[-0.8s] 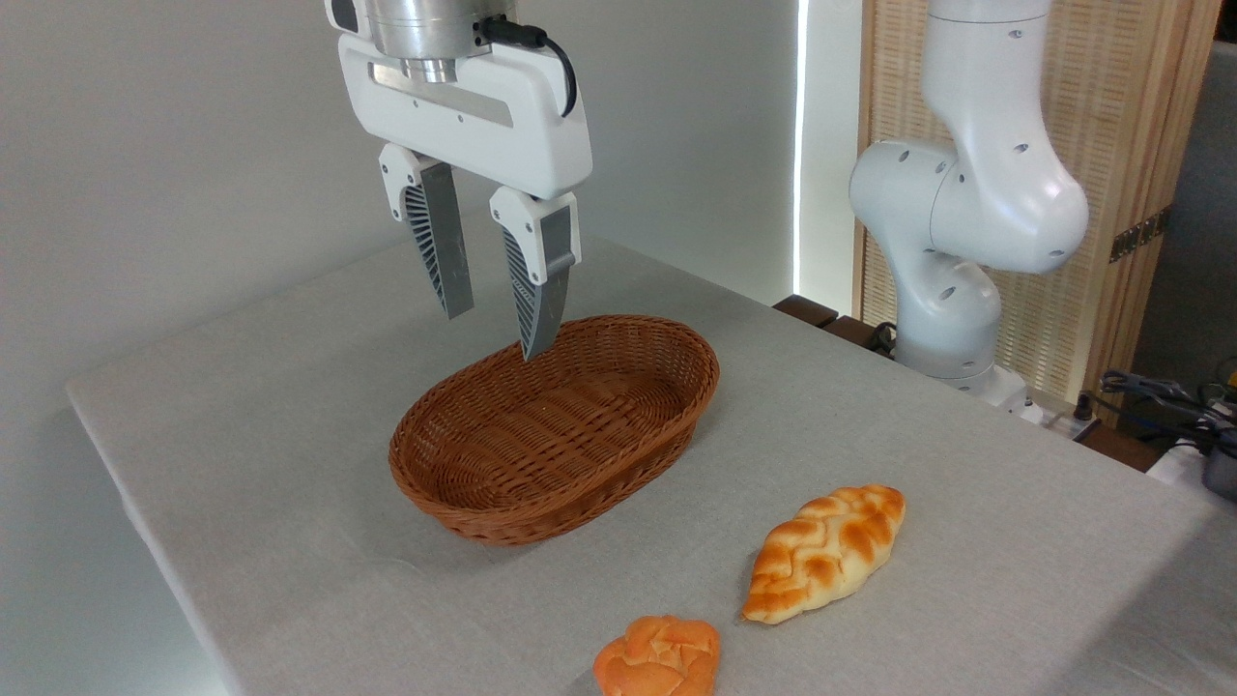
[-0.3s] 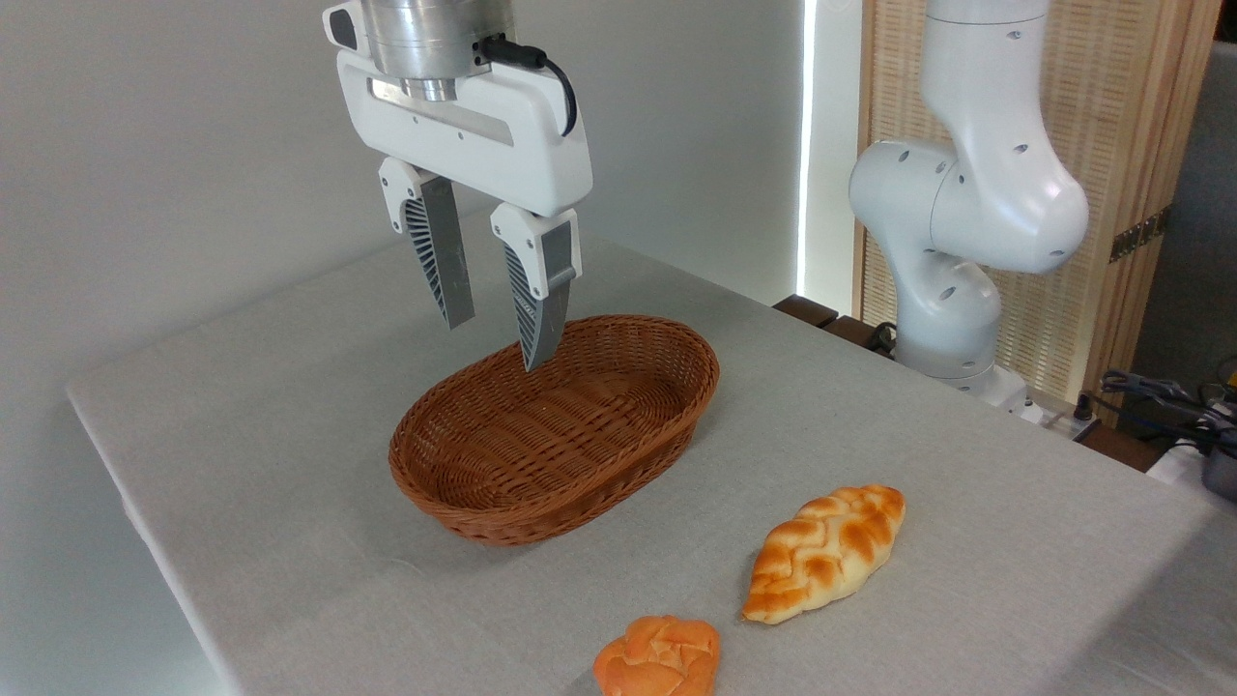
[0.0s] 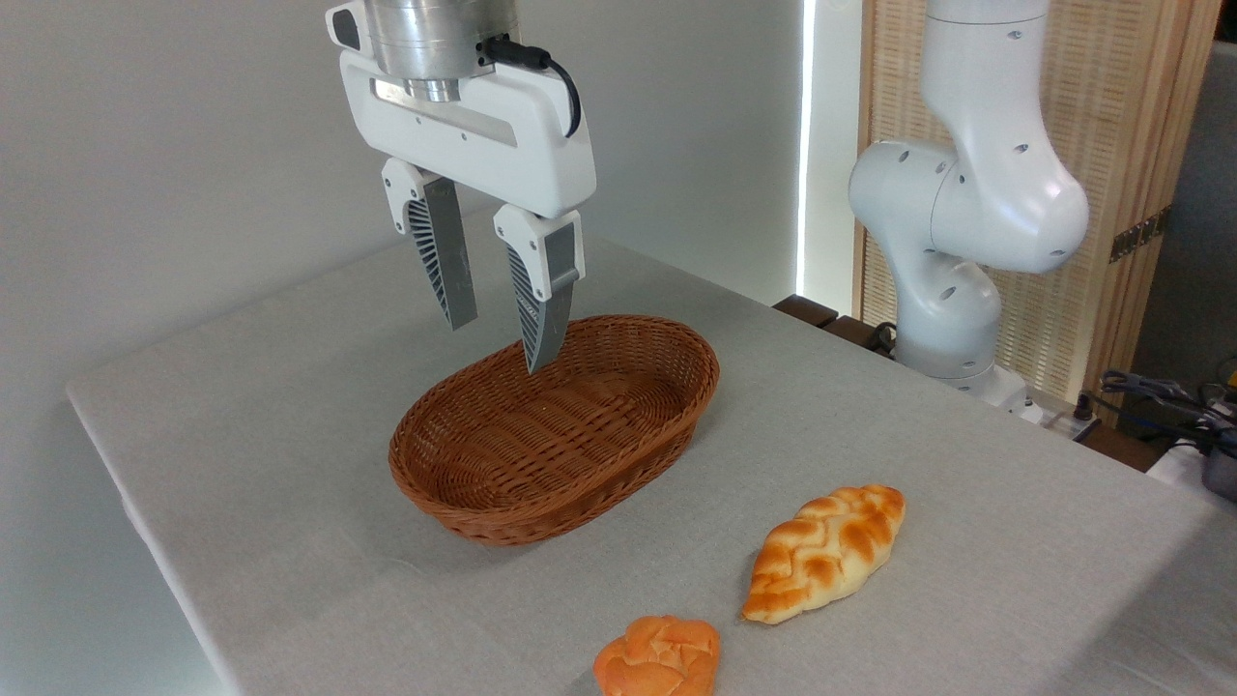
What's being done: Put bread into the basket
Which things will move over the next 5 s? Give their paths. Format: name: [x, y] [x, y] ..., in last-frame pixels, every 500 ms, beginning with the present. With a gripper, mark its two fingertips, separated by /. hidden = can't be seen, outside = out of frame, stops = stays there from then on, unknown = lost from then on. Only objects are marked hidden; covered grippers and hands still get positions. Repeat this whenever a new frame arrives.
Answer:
long braided bread: [823, 553] [823, 553] [823, 553] [823, 553] [824, 553] [808, 542] [713, 490] [617, 438] [543, 404] [550, 436] [549, 439]
robot gripper: [462, 327]/[537, 371] [586, 334]/[657, 383] [703, 441]/[785, 491] [748, 488]/[825, 543] [786, 526]/[858, 584] [781, 518]/[838, 574] [693, 472]/[735, 515] [605, 426]/[633, 457] [533, 389]/[553, 413] [513, 378]/[554, 420] [468, 330]/[519, 382]

